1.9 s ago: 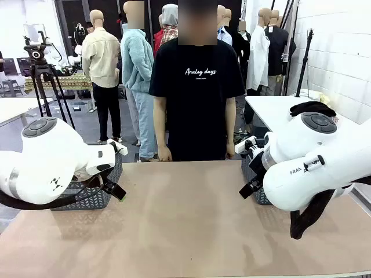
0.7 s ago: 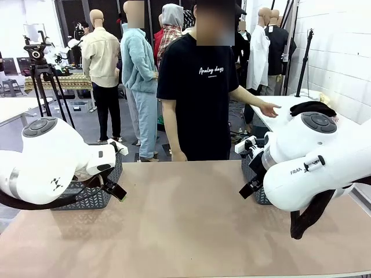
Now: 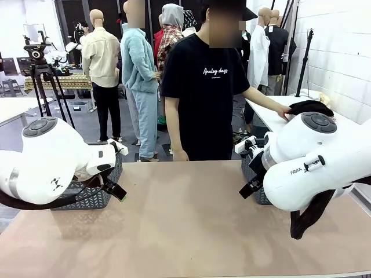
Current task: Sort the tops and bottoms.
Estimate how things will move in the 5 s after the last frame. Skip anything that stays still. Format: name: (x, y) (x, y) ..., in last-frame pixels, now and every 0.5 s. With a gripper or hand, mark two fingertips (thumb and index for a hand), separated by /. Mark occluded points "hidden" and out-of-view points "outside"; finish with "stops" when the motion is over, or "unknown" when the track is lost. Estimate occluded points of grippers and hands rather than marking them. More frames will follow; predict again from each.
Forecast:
translucent plastic basket: (311, 119) (273, 121) (229, 127) (185, 136) (170, 142) (180, 162) (181, 173) (178, 157) (161, 115) (165, 82) (235, 96)
orange shirt with yellow print: (315, 121) (273, 125) (227, 132) (185, 141) (166, 143) (179, 156) (180, 169) (181, 166) stops
black garment: (310, 110) (274, 109) (230, 113) (191, 125) (180, 141) (187, 177) (186, 186) stops
hand on the left: (188, 160)/(184, 167) (215, 129)/(215, 144) (208, 116)/(208, 131) (167, 121)/(162, 128) (160, 116)/(155, 121) (182, 123)/(185, 128) (186, 134)/(189, 139) (179, 114)/(182, 119) (145, 75)/(143, 83) (128, 67)/(136, 78) (197, 92)/(202, 104)
hand on the right: (292, 108)/(289, 120) (271, 98)/(269, 106) (246, 101)/(245, 110) (214, 114)/(217, 130) (192, 118)/(198, 138) (203, 145)/(202, 157) (210, 161)/(213, 167) (209, 153)/(211, 161) (200, 157)/(209, 162) (211, 96)/(203, 131) (254, 101)/(249, 109)

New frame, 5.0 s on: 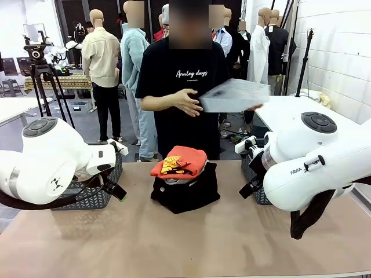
translucent plastic basket: (235, 96) (268, 108) (294, 117) stops
hand on the left: (197, 92)/(202, 104) (197, 116)/(199, 125) (195, 136)/(195, 143) (185, 141)/(183, 148) (177, 145)/(174, 151) outside outside outside outside outside outside
hand on the right: (254, 101)/(249, 109) (266, 103)/(261, 114) (272, 109)/(267, 121) (252, 128)/(251, 137) (237, 143)/(239, 149) outside outside outside outside outside outside
robot's left gripper: (123, 200)/(104, 188) (123, 200)/(104, 188) (123, 200)/(104, 188) (123, 200)/(104, 188) (123, 200)/(104, 188) (123, 200)/(104, 188) (123, 200)/(104, 188) (123, 200)/(104, 188) (123, 200)/(104, 188) (123, 200)/(104, 188) (121, 189)/(104, 176)

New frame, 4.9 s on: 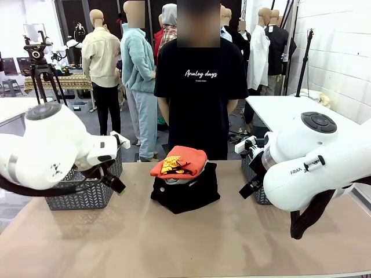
robot's left gripper: (121, 194)/(104, 181) (127, 168)/(112, 153) (128, 167)/(113, 152) (150, 147)/(137, 131) (174, 144)/(159, 132) (176, 144)/(160, 132) (181, 147)/(162, 140) (191, 149)/(170, 146) (195, 155)/(174, 153) (196, 160)/(175, 159) (190, 163)/(178, 162)

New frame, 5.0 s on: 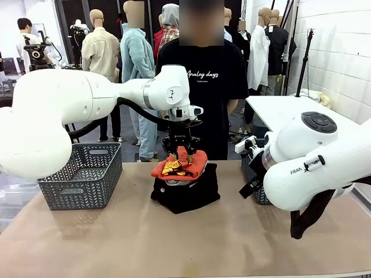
orange shirt with yellow print: (180, 164) (178, 165) (178, 164) (176, 154) (174, 143) (172, 134) stops
hand on the left: outside outside outside outside outside outside outside (164, 152)/(159, 158) (129, 127)/(124, 133) (103, 119)/(97, 129) (97, 127)/(91, 140)
robot's left gripper: (190, 163)/(178, 162) (184, 164)/(181, 164) (183, 163)/(181, 163) (179, 134)/(177, 134) (175, 110)/(173, 110) (172, 108)/(169, 108) stops

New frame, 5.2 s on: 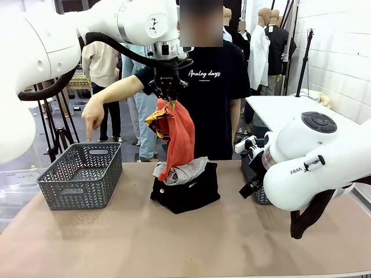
orange shirt with yellow print: (172, 134) (170, 122) (123, 109) (98, 107) (97, 114) (83, 135) (83, 153) (85, 165) (85, 168) stops
hand on the left: (95, 127)/(89, 141) (94, 127)/(88, 141) (88, 126)/(81, 137) (86, 122)/(81, 132) (113, 123)/(108, 131) (163, 145)/(162, 152) outside outside outside outside outside
hand on the right: (231, 147)/(232, 153) (225, 151)/(226, 156) (225, 151)/(227, 156) (227, 152)/(228, 157) (225, 151)/(227, 157) (223, 152)/(224, 158) outside outside outside outside outside
robot's left gripper: (172, 108)/(169, 108) (166, 92)/(163, 92) (121, 79)/(118, 78) (87, 78)/(84, 77) (91, 80)/(88, 79) (66, 107)/(63, 106) (86, 131)/(84, 131) (85, 156)/(82, 156) (83, 156)/(79, 157) (89, 144)/(73, 147) (92, 127)/(68, 129)

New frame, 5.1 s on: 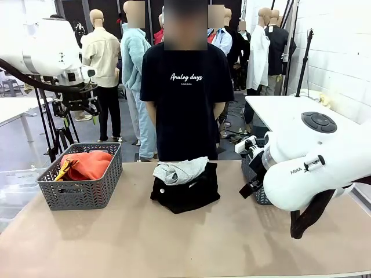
robot's left gripper: (94, 125)/(69, 126) (95, 123)/(70, 125) (94, 123)/(69, 125) (95, 123)/(69, 125) (95, 123)/(69, 125) (94, 120)/(69, 121) (91, 112)/(64, 112) (78, 115)/(52, 114) (85, 123)/(59, 120) (80, 139)/(54, 134) (81, 135)/(54, 131)
robot's right gripper: (261, 182)/(243, 196) (261, 182)/(243, 196) (261, 182)/(243, 196) (261, 182)/(243, 196) (261, 182)/(243, 196) (261, 182)/(243, 196) (261, 182)/(243, 195) (261, 182)/(243, 195) (261, 182)/(243, 195) (253, 170)/(235, 183) (209, 144)/(193, 155)

